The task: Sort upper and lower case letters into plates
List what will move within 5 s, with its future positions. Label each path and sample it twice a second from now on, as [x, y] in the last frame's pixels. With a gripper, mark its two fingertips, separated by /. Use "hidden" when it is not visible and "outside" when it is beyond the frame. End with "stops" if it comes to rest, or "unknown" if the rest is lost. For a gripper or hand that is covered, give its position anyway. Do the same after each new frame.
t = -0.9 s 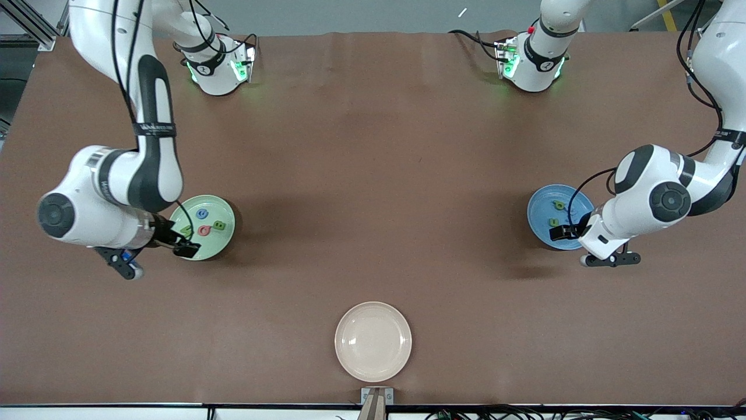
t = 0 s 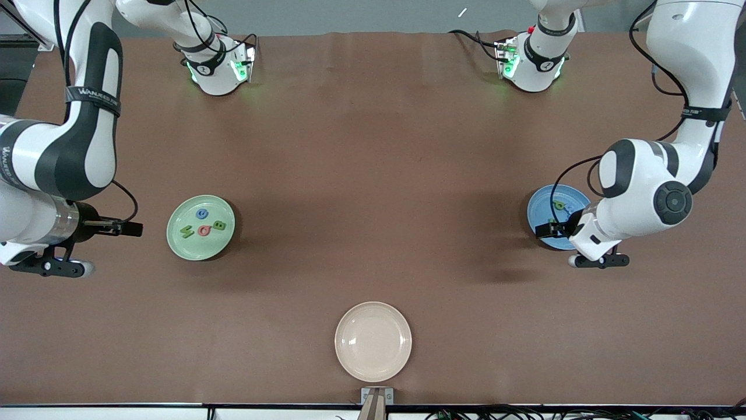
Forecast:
robot's left gripper: [538, 236]/[569, 235] [531, 235]/[563, 234] [550, 236]/[583, 235] [558, 228]/[592, 228] [585, 203]/[624, 202] [610, 180]/[652, 179] [642, 161]/[689, 160] [648, 165]/[698, 167] [646, 178]/[695, 180] [645, 178]/[695, 180] [641, 167]/[690, 169]
robot's right gripper: [100, 227]/[140, 231] [74, 234]/[117, 237] [55, 216]/[99, 221] [51, 209]/[91, 216] [36, 185]/[80, 191] [37, 160]/[81, 165] [25, 137]/[72, 140] [34, 141]/[81, 144] [41, 145]/[87, 147] [39, 142]/[85, 144] [41, 136]/[87, 139]

